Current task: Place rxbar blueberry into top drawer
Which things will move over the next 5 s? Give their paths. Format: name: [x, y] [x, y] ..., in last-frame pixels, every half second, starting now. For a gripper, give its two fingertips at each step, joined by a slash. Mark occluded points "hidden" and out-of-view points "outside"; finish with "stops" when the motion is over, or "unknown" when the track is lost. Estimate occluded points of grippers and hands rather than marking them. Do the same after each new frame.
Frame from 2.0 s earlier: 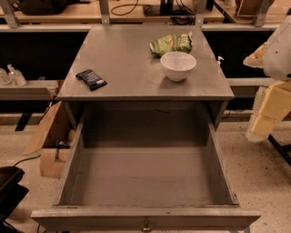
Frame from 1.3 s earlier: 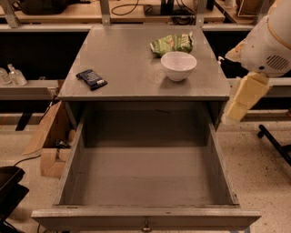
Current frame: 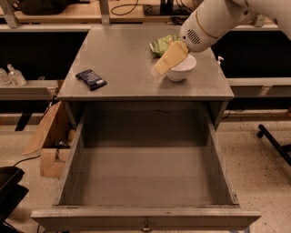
robot gripper: [156, 75]/[187, 32] [137, 66]/[173, 30] [112, 61]/[150, 33] [92, 65]/[131, 41] [79, 77]/[118, 56] [79, 82]/[116, 65] [78, 84]/[113, 67] [85, 82]/[100, 71] [89, 81]/[97, 73] [82, 83]/[104, 70] [73, 87]/[112, 68]

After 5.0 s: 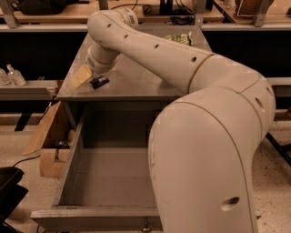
dark blue rxbar blueberry bar: [94, 78] [94, 78] [94, 78] [94, 78] [94, 78] [95, 78] [95, 78] [104, 79] [113, 80] [119, 89] [119, 113]
robot gripper: [73, 87]/[112, 68] [72, 89]/[113, 69] [75, 90]/[113, 69] [78, 88]/[110, 70] [85, 83]/[102, 72] [89, 81]/[97, 73] [89, 81]/[97, 73] [97, 82]/[106, 74] [106, 83]/[116, 75] [112, 92]/[121, 83] [111, 117]/[120, 107]

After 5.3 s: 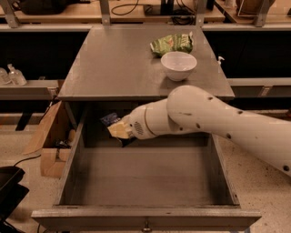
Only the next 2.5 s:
dark blue rxbar blueberry bar: [119, 130] [118, 143] [118, 157] [117, 168] [116, 175] [114, 181]
robot gripper: [110, 134]/[119, 123] [111, 147]/[119, 136] [111, 161]/[120, 150] [111, 172]/[120, 161] [110, 179]/[118, 168] [107, 185]/[117, 172]

